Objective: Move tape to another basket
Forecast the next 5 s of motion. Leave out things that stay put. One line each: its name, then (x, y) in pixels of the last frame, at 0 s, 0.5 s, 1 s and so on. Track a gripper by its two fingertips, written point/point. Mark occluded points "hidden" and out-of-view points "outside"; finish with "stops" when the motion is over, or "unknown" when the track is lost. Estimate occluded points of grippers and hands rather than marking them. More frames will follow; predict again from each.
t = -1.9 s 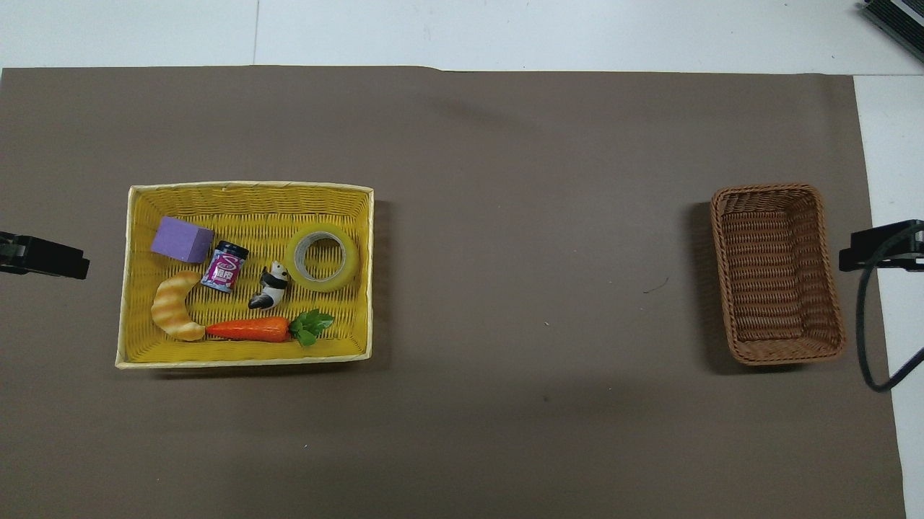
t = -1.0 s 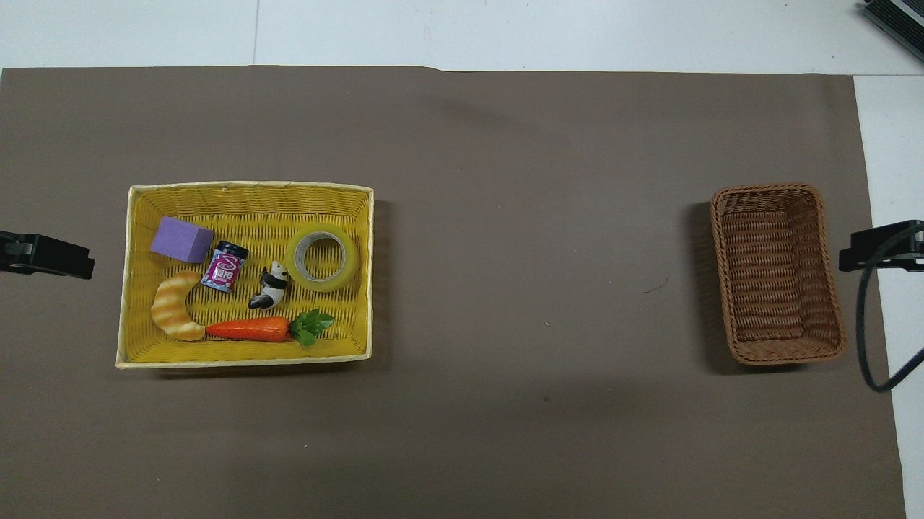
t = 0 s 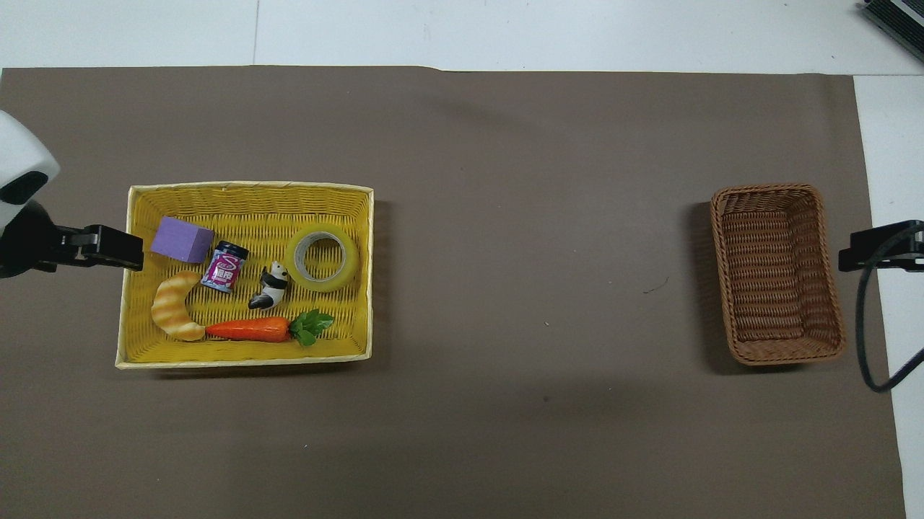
yellow tape roll: (322, 258) (322, 258) (322, 258) (322, 258) (327, 257) (322, 247) (293, 231) (320, 235) (360, 247) (537, 290) (567, 275)
left gripper: (143, 251)/(141, 261) (250, 231)/(247, 245) (276, 239)/(271, 252) (311, 249)/(301, 261) (329, 254)/(311, 264) (325, 243)/(311, 250) (294, 225)/(285, 234) (321, 228)/(313, 239) (361, 239)/(352, 249) (537, 287)/(527, 293) (567, 274)/(557, 280)
right gripper: (840, 258)/(843, 262) (840, 258)/(843, 262) (840, 258)/(843, 262) (840, 258)/(843, 262) (840, 258)/(843, 262) (840, 258)/(843, 262) (840, 258)/(843, 262) (840, 258)/(843, 262) (840, 258)/(843, 262) (837, 259)/(840, 264) (752, 285)/(756, 290)

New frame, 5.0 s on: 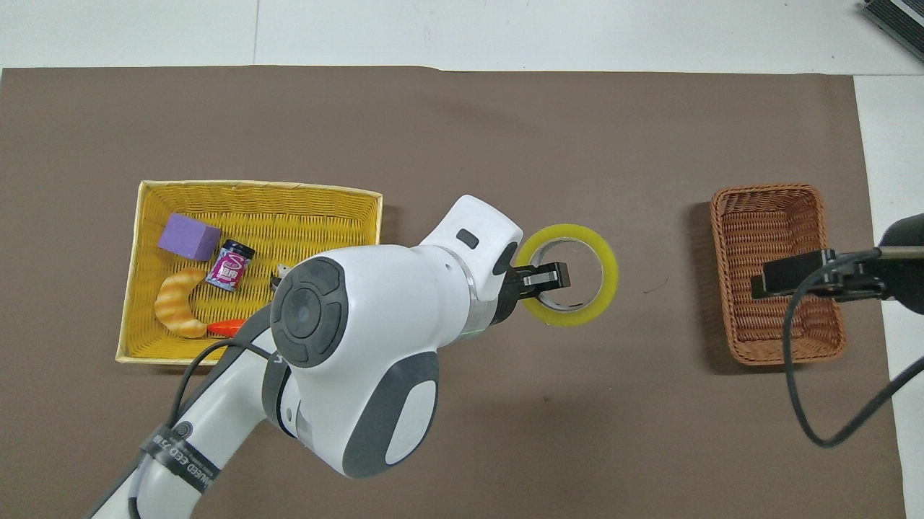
yellow tape roll: (567, 275) (608, 292) (631, 298) (642, 298) (648, 295) (649, 294) (653, 287) (743, 270) (792, 257) (778, 261) (771, 268)
left gripper: (567, 274)/(557, 280) (608, 295)/(598, 300) (631, 301)/(622, 307) (641, 304)/(634, 310) (667, 297)/(646, 311) (649, 280)/(630, 294) (571, 254)/(560, 265) (435, 228)/(429, 238) (249, 218)/(246, 227) (127, 233)/(123, 239) (82, 249)/(78, 254)
right gripper: (752, 285)/(756, 290) (662, 292)/(668, 296) (645, 297)/(655, 301) (661, 293)/(669, 299) (660, 285)/(670, 291) (660, 283)/(670, 289) (666, 276)/(676, 282) (760, 262)/(768, 268) (806, 249)/(812, 255) (786, 252)/(794, 257) (781, 261)/(789, 266)

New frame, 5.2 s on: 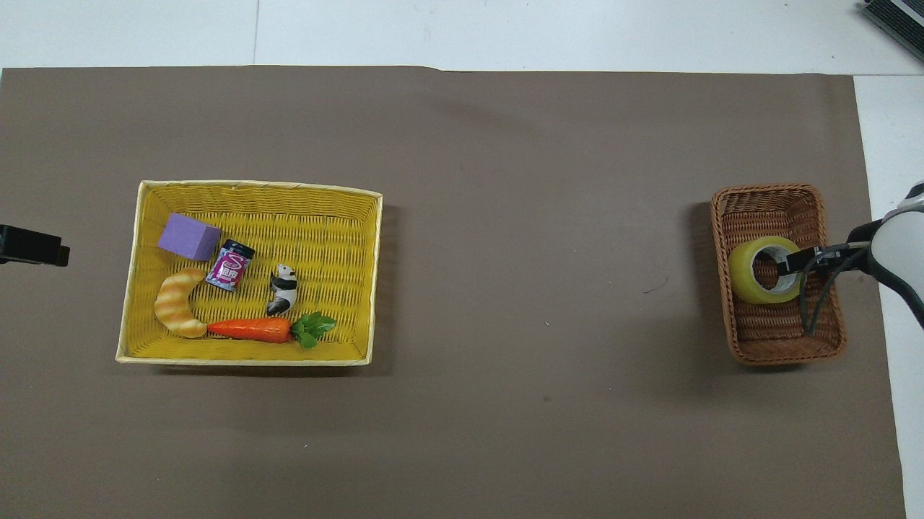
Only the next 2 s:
right gripper: (778, 262)/(787, 268) (784, 235)/(797, 255) (713, 221)/(720, 231) (758, 238)/(764, 244) (827, 255)/(831, 260)

